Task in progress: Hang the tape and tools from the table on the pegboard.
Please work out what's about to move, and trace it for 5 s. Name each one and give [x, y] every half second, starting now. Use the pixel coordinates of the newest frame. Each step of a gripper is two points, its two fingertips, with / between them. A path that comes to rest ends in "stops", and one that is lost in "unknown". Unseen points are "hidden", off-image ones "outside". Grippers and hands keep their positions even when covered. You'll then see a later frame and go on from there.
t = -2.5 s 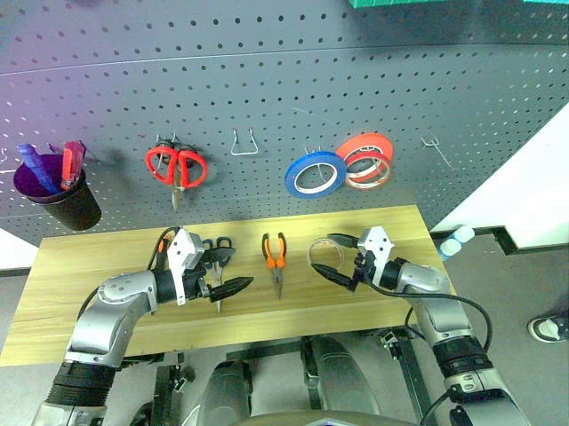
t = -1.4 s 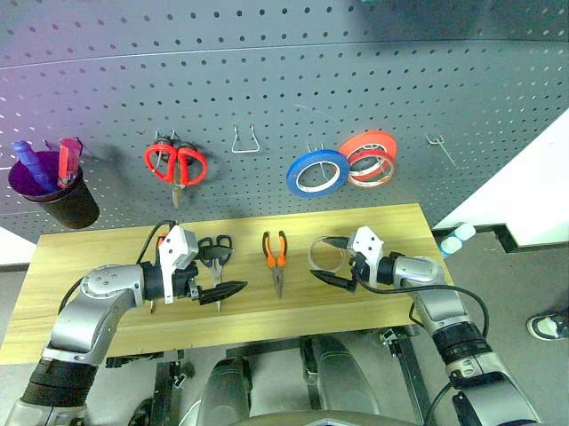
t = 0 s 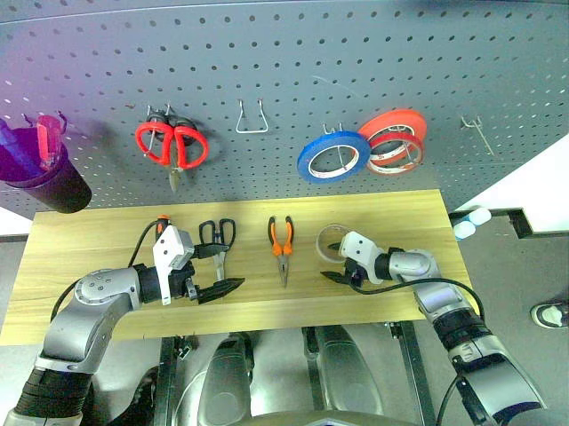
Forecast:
white tape roll: [335, 243] [336, 245] [336, 244] [347, 240] [368, 232] [404, 232] [443, 216] [465, 202] [467, 192] [464, 177] [457, 163]
orange-handled pliers: [282, 248] [284, 248] [284, 248] [284, 248] [284, 249] [282, 252] [276, 253] [275, 254] stops
blue-handled scissors: [219, 250] [220, 249] [220, 249] [220, 249] [221, 250] [221, 253] [215, 257] [213, 258] stops
left gripper: [230, 248]/[245, 280] [229, 243]/[245, 275] [228, 242]/[244, 274] [224, 239]/[239, 275] [222, 231]/[233, 272] [226, 220]/[239, 260] [230, 217]/[244, 257] [230, 207]/[243, 244] [231, 206]/[243, 243] [232, 209]/[245, 246] [233, 210]/[245, 248]
right gripper: [327, 247]/[320, 272] [328, 256]/[325, 260] [328, 255]/[325, 259] [337, 248]/[333, 254] [357, 240]/[352, 245] [391, 237]/[385, 242] [428, 220]/[420, 222] [451, 205]/[440, 207] [452, 195]/[440, 197] [448, 180]/[436, 183] [443, 167]/[431, 170]

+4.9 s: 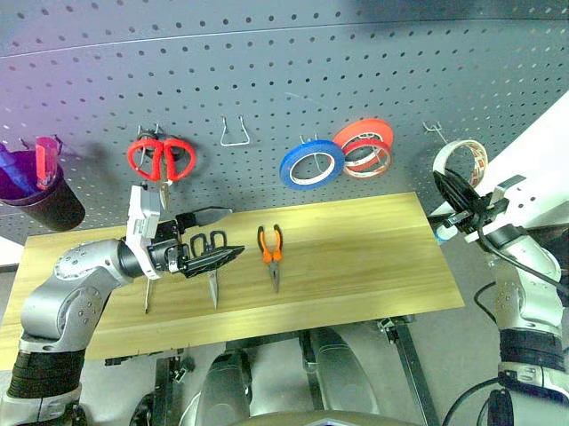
white tape roll: [461, 165] [448, 155] [435, 149] [435, 149] [446, 153] [461, 150] [474, 143] [477, 142] stops
orange-handled pliers: [271, 256] [273, 256] [275, 256] [275, 256] [280, 255] [283, 251] [284, 247] stops
blue-handled scissors: [211, 262] [212, 261] [215, 260] [214, 260] [219, 258] [221, 253] [220, 249] stops
left gripper: [233, 210]/[245, 248] [232, 211]/[245, 249] [232, 212]/[245, 249] [222, 221]/[236, 256] [196, 233]/[214, 269] [185, 242]/[204, 279] stops
right gripper: [445, 169]/[433, 171] [439, 170]/[413, 184] [414, 194]/[386, 216] [364, 210]/[342, 234] [330, 220]/[305, 239] [315, 231]/[287, 245] [300, 235]/[276, 249] [295, 237]/[273, 248] [294, 237]/[272, 245] stops

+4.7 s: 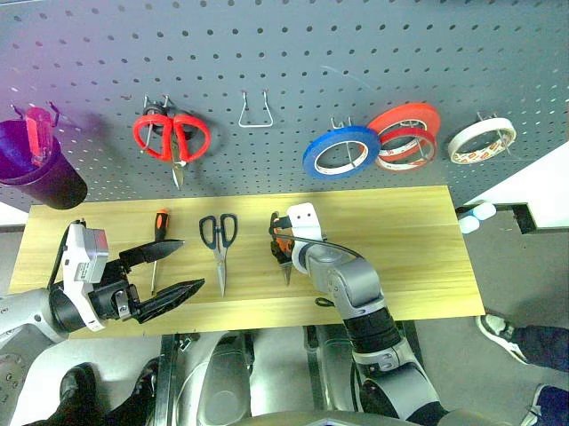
white tape roll: [481, 141] [480, 142] [481, 143] [486, 146] [488, 146] [491, 146] [490, 146] [488, 147] [479, 153] [465, 162] [459, 166]
orange-handled pliers: [284, 246] [284, 246] [285, 247] [284, 246] [282, 247] [275, 250] [290, 241] [287, 221] [286, 190] [290, 144] [297, 92]
blue-handled scissors: [220, 247] [220, 247] [221, 246] [225, 245] [225, 245] [226, 245] [225, 245] [225, 245] [226, 248] [227, 254] [228, 257]
left gripper: [186, 242]/[204, 280] [182, 241]/[204, 280] [183, 241]/[204, 280] [182, 243]/[205, 283] [183, 241]/[205, 281] [182, 238]/[204, 277] [181, 234]/[202, 271] [182, 225]/[203, 261] [182, 211]/[205, 246] [184, 202]/[210, 234] [189, 198]/[214, 231]
right gripper: [293, 238]/[272, 243] [292, 239]/[271, 243] [291, 241]/[270, 246] [287, 243]/[276, 248] [284, 244]/[273, 249] [277, 246]/[264, 254] [295, 236]/[279, 246] [294, 216]/[276, 230] [295, 186]/[275, 204] [299, 141]/[279, 159] [308, 93]/[280, 105]

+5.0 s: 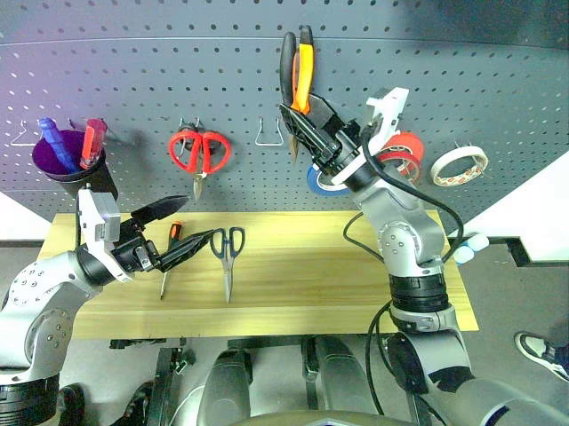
orange-handled pliers: [297, 92] [284, 79] [277, 67] [276, 72] [273, 85] [271, 100] [270, 111] [268, 118] [270, 123] stops
left gripper: [189, 198]/[214, 231] [190, 198]/[215, 231] [191, 200]/[215, 233] [192, 205]/[217, 238] [191, 205]/[216, 238] [190, 206]/[215, 238] [188, 207]/[213, 239] stops
right gripper: [308, 93]/[280, 105] [296, 81]/[266, 88] [290, 71]/[258, 75] [288, 73]/[256, 78] [286, 84]/[254, 90] [285, 97]/[253, 106] [284, 107]/[253, 118] [283, 113]/[254, 125] [286, 118]/[255, 133] [289, 110]/[244, 133] [294, 94]/[245, 116]

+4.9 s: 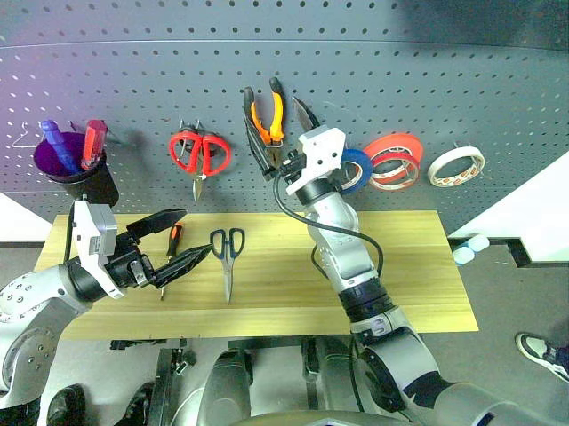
white tape roll: [456, 166] [460, 167] [463, 166] [455, 160] [459, 158] [461, 157] [464, 154] [467, 152] stops
orange-handled pliers: [269, 122] [271, 122] [271, 122] [261, 122] [260, 120] [260, 118] [260, 114] stops
left gripper: [188, 211]/[213, 245] [188, 203]/[212, 237] [191, 206]/[215, 239] [186, 238]/[213, 258] [190, 258]/[221, 264] [193, 255]/[222, 254] [209, 262]/[239, 262] [212, 264]/[240, 264] [217, 261]/[236, 262] [223, 259]/[232, 259] [217, 258]/[224, 259]
right gripper: [293, 97]/[245, 117] [295, 84]/[244, 113] [315, 162]/[295, 211] [320, 234]/[321, 284] [317, 229]/[323, 282] [312, 217]/[315, 270] [310, 205]/[314, 259] [318, 190]/[323, 245] [319, 189]/[321, 244] stops

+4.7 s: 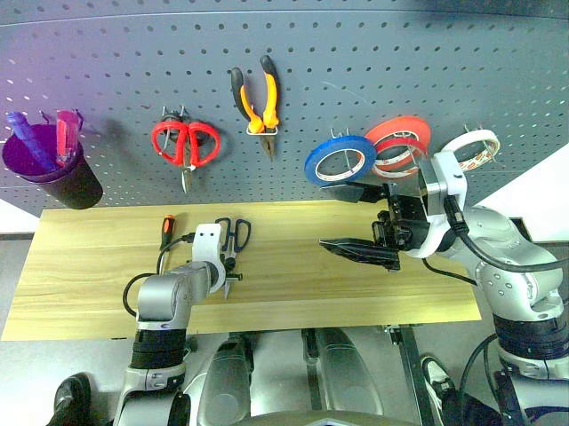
blue-handled scissors: [230, 250] [221, 250] [211, 250] [203, 248] [189, 223] [178, 204] [170, 197] [162, 190] [172, 184] [178, 176] [178, 168]
left gripper: [224, 258]/[231, 258] [213, 258]/[220, 259] [201, 258]/[209, 260] [192, 254]/[200, 259] [179, 230]/[191, 236] [169, 213]/[185, 220] [163, 206]/[180, 212] [158, 199]/[174, 205] [166, 195]/[181, 200] [171, 194]/[193, 204] [158, 208]/[198, 224]
right gripper: [320, 188]/[318, 242] [322, 185]/[321, 239] [324, 183]/[323, 235] stops

